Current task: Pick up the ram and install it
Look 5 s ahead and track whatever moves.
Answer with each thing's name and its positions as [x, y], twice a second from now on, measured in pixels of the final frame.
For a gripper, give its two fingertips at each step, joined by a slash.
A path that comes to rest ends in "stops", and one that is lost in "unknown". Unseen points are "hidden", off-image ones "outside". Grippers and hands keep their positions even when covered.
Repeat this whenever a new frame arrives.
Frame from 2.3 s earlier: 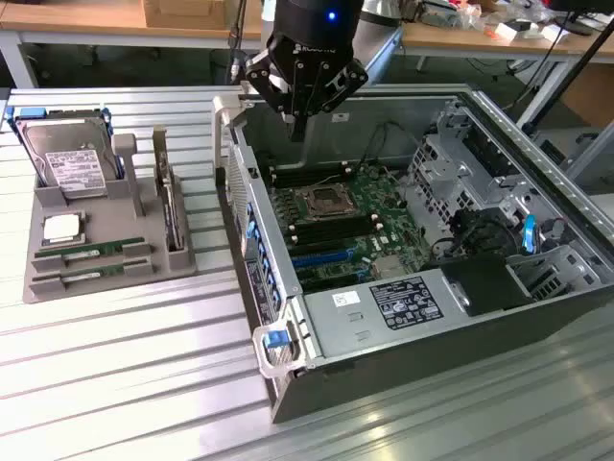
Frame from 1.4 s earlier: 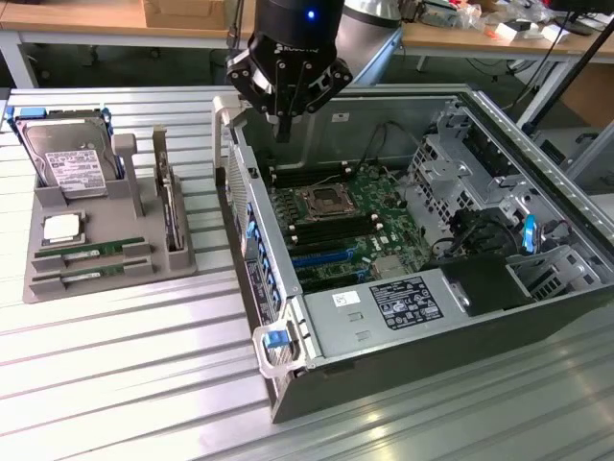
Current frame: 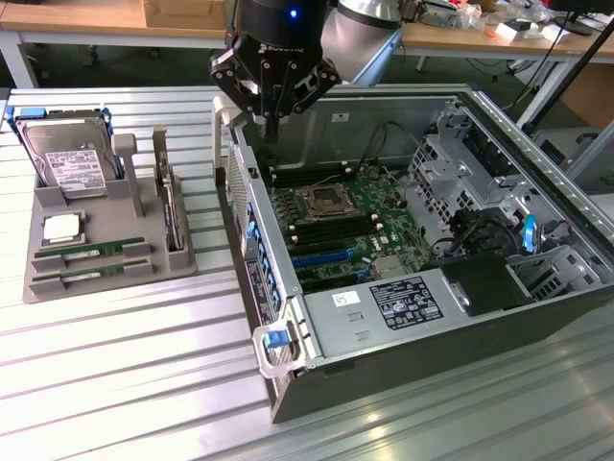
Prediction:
gripper: [270, 139]/[269, 139] [266, 139]/[266, 139] [263, 139]/[263, 139] [259, 140]/[258, 140] [255, 140]/[255, 140] [251, 140]/[251, 140] [249, 140]/[249, 140] [247, 140]/[247, 140] [244, 141]/[244, 141] stops

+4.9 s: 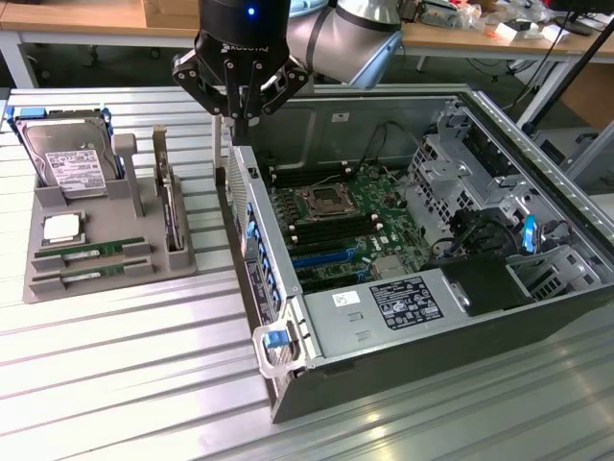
gripper: [241, 141]/[240, 141] [238, 141]/[238, 141] [234, 141]/[234, 141] [231, 142]/[231, 142] [226, 142]/[226, 142] [222, 142]/[222, 142] [219, 142]/[219, 142] [216, 143]/[216, 143] [213, 143]/[212, 143] [209, 143]/[209, 143] [204, 143]/[204, 143]

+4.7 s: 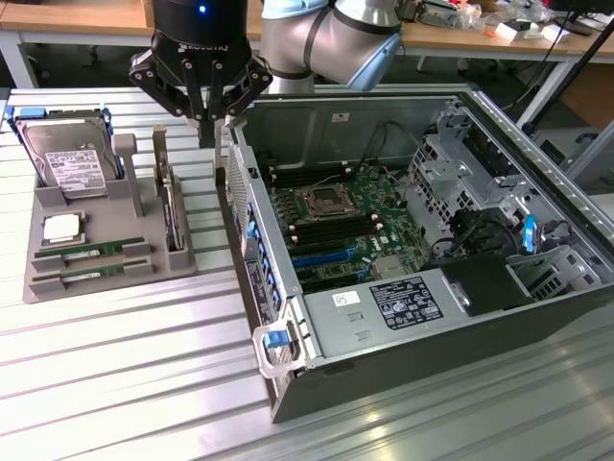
gripper: [208, 143]/[207, 143] [202, 143]/[202, 143] [197, 144]/[197, 144] [193, 144]/[193, 144] [189, 144]/[189, 144] [184, 145]/[184, 145] [180, 145]/[180, 145] [177, 145]/[176, 145] [174, 145]/[173, 145] [171, 145]/[171, 145] [167, 146]/[167, 146]

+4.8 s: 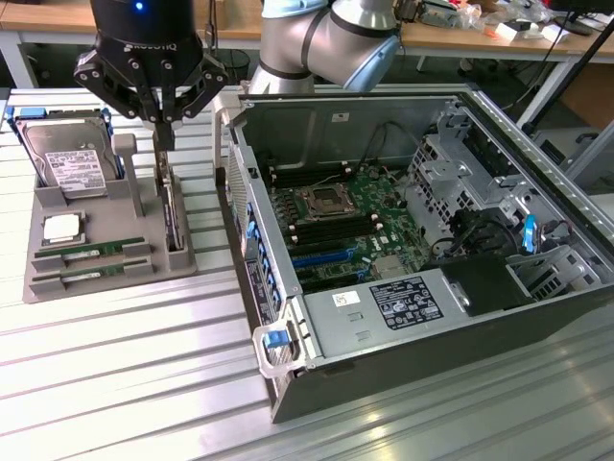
gripper: [168, 146]/[168, 146] [164, 146]/[164, 146] [160, 146]/[160, 146] [157, 146]/[156, 146] [152, 147]/[152, 147] [149, 147]/[149, 147] [145, 147]/[145, 147] [142, 147]/[142, 147] [139, 148]/[139, 148] [133, 148]/[133, 148] [127, 148]/[127, 148]

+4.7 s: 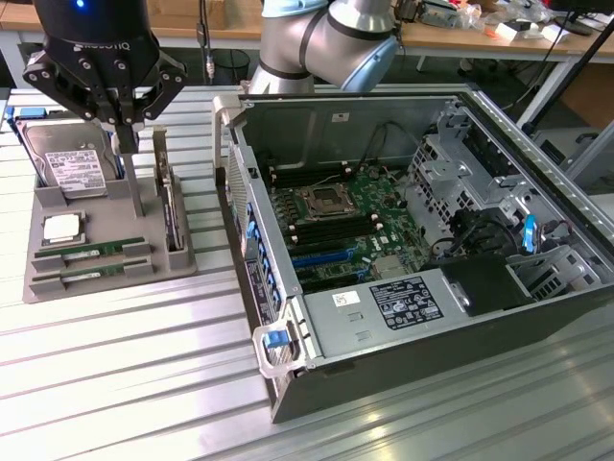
gripper: [131, 148]/[131, 148] [123, 149]/[123, 149] [118, 149]/[118, 149] stops

